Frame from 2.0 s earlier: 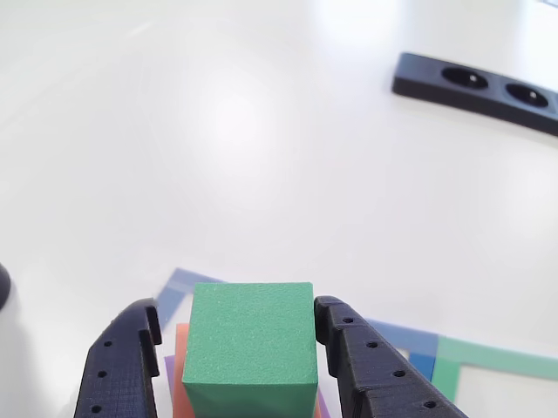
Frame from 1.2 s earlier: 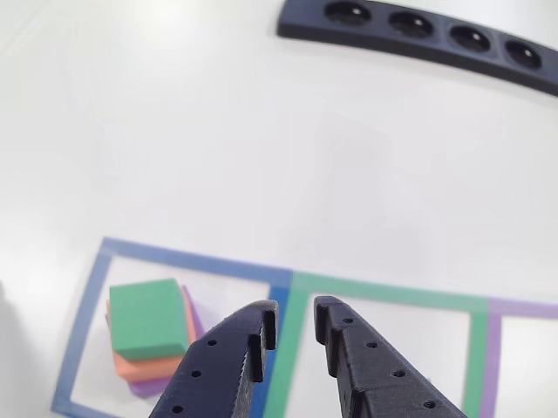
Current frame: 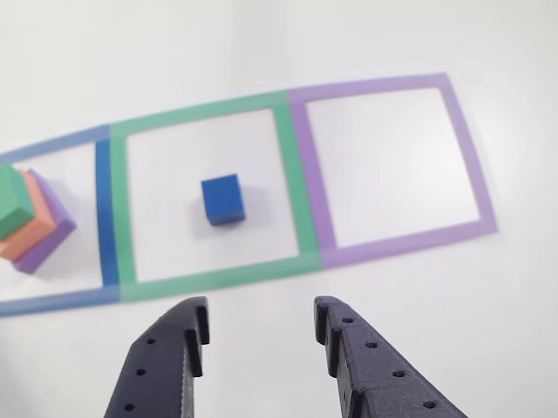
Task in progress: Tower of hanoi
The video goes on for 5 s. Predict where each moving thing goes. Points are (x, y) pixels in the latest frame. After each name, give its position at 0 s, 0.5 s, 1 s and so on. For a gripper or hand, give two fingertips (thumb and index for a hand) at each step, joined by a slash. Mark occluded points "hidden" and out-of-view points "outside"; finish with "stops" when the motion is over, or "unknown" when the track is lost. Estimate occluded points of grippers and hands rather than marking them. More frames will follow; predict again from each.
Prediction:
small blue cube: (223, 199) (192, 283) (200, 327) (214, 340) (237, 333) (266, 336) (273, 336) stops
green block: (4, 204) hidden hidden hidden hidden hidden hidden hidden (123, 265) (276, 177) (235, 237)
orange block: (17, 217) hidden hidden hidden hidden hidden hidden (6, 354) (131, 280) (276, 192) (234, 257)
purple block: (31, 224) (0, 292) hidden hidden hidden hidden hidden (13, 362) (142, 288) (278, 202) (235, 270)
black two-finger gripper: (202, 299)/(320, 299) (122, 303)/(320, 299) (86, 308)/(320, 299) (76, 309)/(320, 299) (94, 306)/(320, 299) (177, 300)/(320, 299) (208, 299)/(321, 299) (222, 300)/(322, 299) stops

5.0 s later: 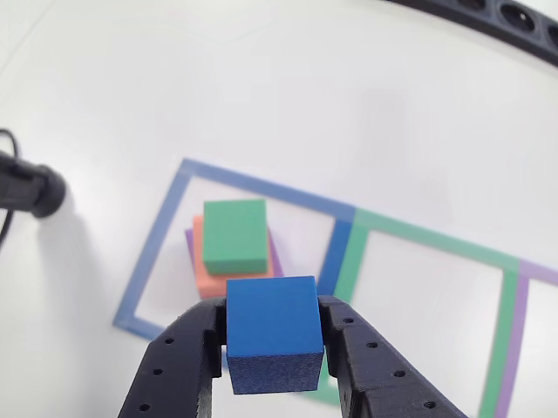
small blue cube: (274, 335) (274, 335) (274, 335) (274, 335) (274, 335) (273, 335) (270, 354) (264, 393) (223, 274) (161, 216) (136, 274)
green block: (235, 237) (231, 343) (257, 370) (264, 362) (265, 365) (265, 372) (262, 371) hidden (224, 288) (167, 230) (149, 289)
orange block: (234, 257) (229, 367) (254, 399) (261, 389) (261, 391) (260, 399) (256, 398) hidden (221, 301) (169, 246) (158, 306)
purple block: (235, 270) (238, 375) (256, 411) (260, 405) (260, 408) (260, 415) (256, 415) hidden (225, 307) (175, 256) (169, 316)
black two-finger gripper: (222, 300)/(322, 299) (222, 300)/(322, 299) (222, 300)/(322, 299) (222, 300)/(322, 299) (222, 300)/(322, 299) (218, 300)/(322, 299) (169, 300)/(320, 299) (191, 300)/(320, 299) (274, 302)/(320, 299) stops

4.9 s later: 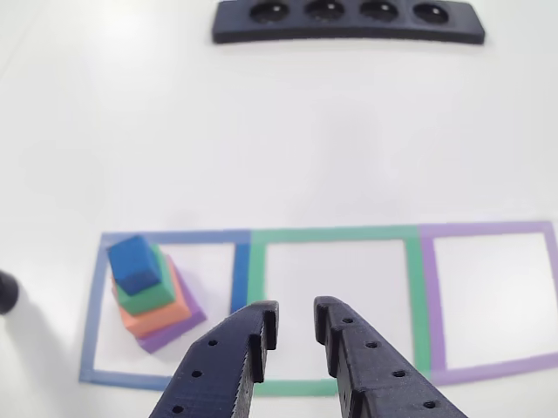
small blue cube: (134, 264) (145, 316) (150, 366) (127, 405) hidden hidden hidden hidden hidden hidden hidden
green block: (144, 280) (167, 328) (181, 371) (157, 395) (145, 414) (134, 416) (136, 416) (141, 416) stops
orange block: (152, 298) (185, 339) (208, 376) (187, 390) (175, 409) (163, 416) (165, 416) (170, 416) stops
purple block: (160, 308) (205, 348) (239, 382) (227, 392) (209, 404) (196, 409) (198, 410) stops

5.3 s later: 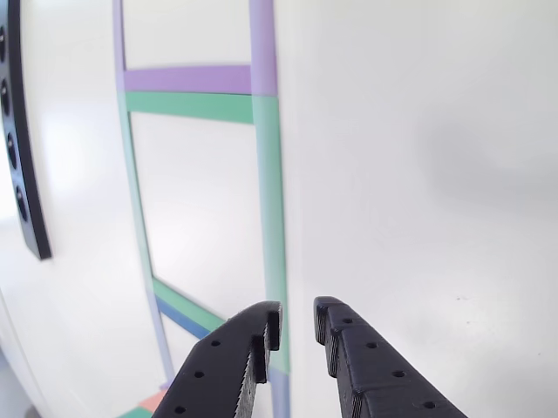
green block: (141, 416) (141, 416) (141, 416) hidden (143, 416) (144, 416) hidden hidden (0, 70) (20, 44) (52, 0)
orange block: (170, 416) (170, 416) (170, 416) (170, 416) (171, 416) (172, 416) hidden hidden (26, 67) (52, 42) (94, 0)
purple block: (202, 412) (202, 412) (202, 412) (202, 412) (202, 412) (202, 412) (202, 414) (181, 416) (113, 201) (105, 35) (157, 0)
human hand: outside outside (126, 416)/(88, 401) (168, 416)/(145, 393) (133, 416)/(139, 405) (87, 416)/(107, 416) (164, 413)/(140, 401) (181, 414)/(143, 395) (125, 185)/(90, 179) outside outside

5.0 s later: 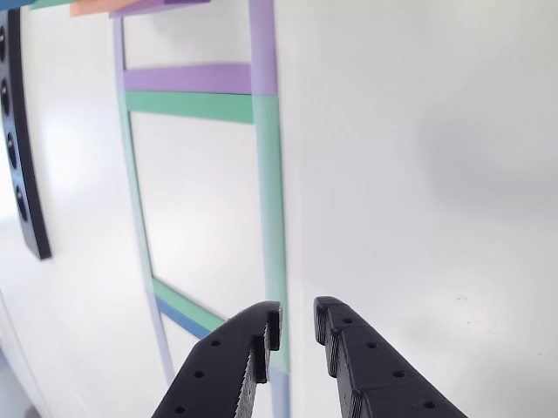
small blue cube: (10, 0) (10, 0) (10, 0) (10, 0) (10, 0) (10, 0) hidden hidden (468, 177) (385, 160) (266, 163)
green block: (52, 0) (52, 0) (52, 0) (52, 0) (52, 0) (52, 0) hidden hidden (471, 192) (388, 174) (270, 175)
orange block: (94, 0) (94, 0) (94, 0) (94, 0) (94, 0) (94, 0) hidden hidden (466, 203) (384, 185) (268, 188)
purple block: (157, 0) (157, 0) (157, 0) (157, 0) (157, 0) (157, 0) hidden hidden (466, 213) (384, 195) (269, 199)
black two-finger gripper: (276, 303)/(320, 299) (276, 303)/(320, 299) (276, 303)/(320, 299) (276, 303)/(320, 299) (276, 303)/(320, 299) (276, 303)/(320, 299) (276, 303)/(320, 299) (276, 303)/(320, 299) (276, 303)/(320, 299) (276, 303)/(320, 299) (243, 301)/(320, 299)

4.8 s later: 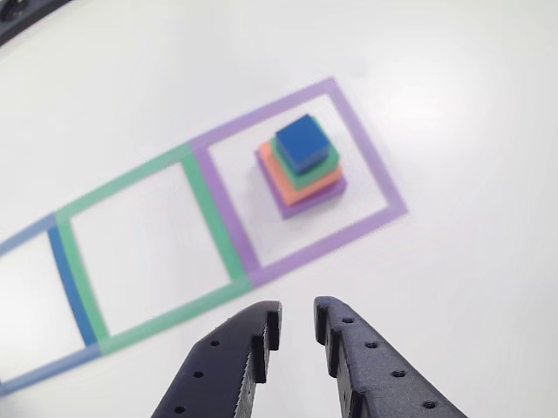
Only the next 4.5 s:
small blue cube: (303, 143) (210, 192) (157, 315) (228, 299) (232, 311) (236, 324) (240, 336) (252, 333) (264, 330) (272, 327)
green block: (304, 157) (218, 203) (172, 328) (238, 331) (242, 344) (247, 356) (251, 369) (271, 365) (291, 361) (295, 369)
orange block: (301, 167) (219, 219) (178, 346) (237, 353) (241, 367) (244, 381) (248, 394) (264, 392) (280, 391) (284, 397)
purple block: (301, 177) (222, 232) (187, 358) (242, 371) (244, 386) (247, 402) (250, 416) (264, 415) (279, 412) (282, 416)
black two-finger gripper: (276, 303)/(320, 299) (192, 299)/(320, 299) (116, 304)/(320, 299) (96, 307)/(320, 299) (95, 307)/(320, 299) (95, 307)/(320, 299) (94, 307)/(320, 299) (143, 303)/(320, 299) (191, 299)/(320, 299) (217, 299)/(323, 299)

